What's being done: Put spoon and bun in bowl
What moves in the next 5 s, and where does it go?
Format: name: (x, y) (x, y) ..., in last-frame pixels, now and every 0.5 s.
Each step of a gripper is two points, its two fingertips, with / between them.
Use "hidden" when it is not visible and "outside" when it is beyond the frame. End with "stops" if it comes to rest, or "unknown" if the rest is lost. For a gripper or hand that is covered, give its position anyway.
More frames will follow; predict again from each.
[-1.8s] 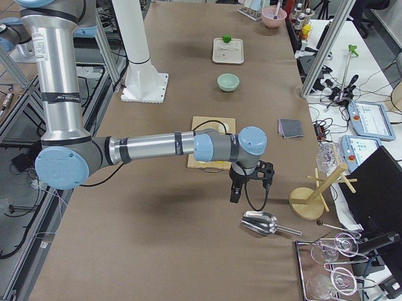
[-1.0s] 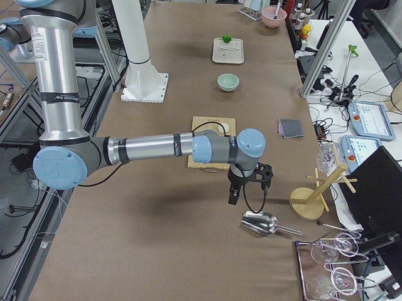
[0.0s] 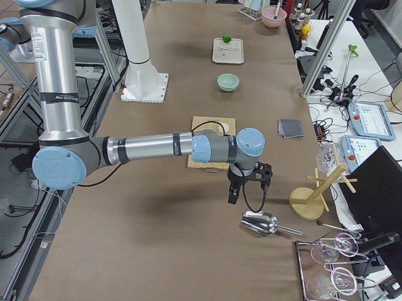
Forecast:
robot's left gripper: outside/(222, 2) outside/(222, 2) outside/(223, 1) outside/(225, 1) outside outside outside/(237, 1) (238, 16)/(238, 20) (238, 33)/(239, 39) (235, 42)/(235, 48) (234, 46)/(234, 52)
robot's right gripper: (234, 180)/(231, 200) (234, 180)/(231, 200) (234, 180)/(230, 200) (237, 175)/(234, 195) (253, 151)/(257, 171) (266, 148)/(272, 168) (261, 139)/(263, 158) (252, 127)/(251, 145) (250, 119)/(248, 135) (247, 113)/(244, 128) (246, 111)/(244, 127)

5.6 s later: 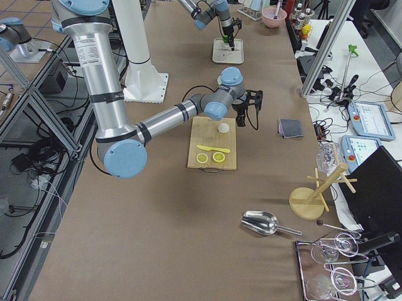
white bun: (224, 128) (224, 128) (224, 128) (224, 128) (224, 128) (225, 127) (230, 121) (236, 116) (239, 111) (241, 106) (243, 102)
white spoon: (229, 48) (229, 48) (230, 47) (232, 45) (234, 42) (236, 41) (236, 47) (237, 54) (237, 57) hidden hidden
robot's left gripper: (233, 48)/(233, 51) (233, 48)/(232, 51) (233, 48)/(233, 49) (234, 42)/(233, 43) (237, 40)/(237, 41) (239, 41)/(239, 42) (241, 42)/(241, 43) (243, 48)/(243, 49) (238, 67)/(239, 68) (237, 74)/(237, 76) (238, 75)/(239, 76)
robot's right gripper: (246, 110)/(244, 125) (246, 110)/(244, 125) (246, 110)/(243, 126) (244, 111)/(242, 126) (231, 115)/(229, 129) (223, 121)/(221, 134) (221, 126)/(220, 131) (228, 120)/(228, 123) (238, 106)/(238, 108) (240, 102)/(240, 104) (240, 101)/(240, 102)

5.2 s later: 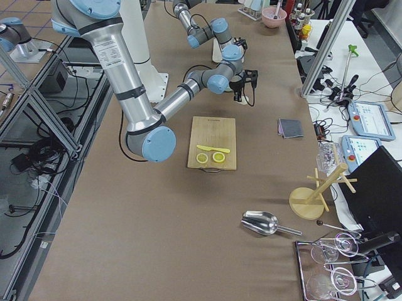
white bun: (243, 100) (245, 90) (241, 85) (234, 84) (227, 84) hidden hidden hidden (226, 83) stops
robot's left gripper: (239, 74)/(240, 77) (244, 62)/(246, 68) (257, 29)/(256, 36) (261, 17)/(260, 25) (261, 17)/(260, 24) (259, 17)/(258, 24) (251, 16)/(249, 22) (249, 4)/(247, 11) outside outside outside
robot's right gripper: (240, 100)/(240, 101) (242, 88)/(242, 89) (234, 77)/(234, 78) (224, 74)/(224, 75) (227, 69)/(227, 78) (240, 69)/(242, 80) (251, 94)/(256, 104) (261, 129)/(267, 142) (242, 173)/(248, 193) (225, 193)/(227, 214) (233, 189)/(234, 210)

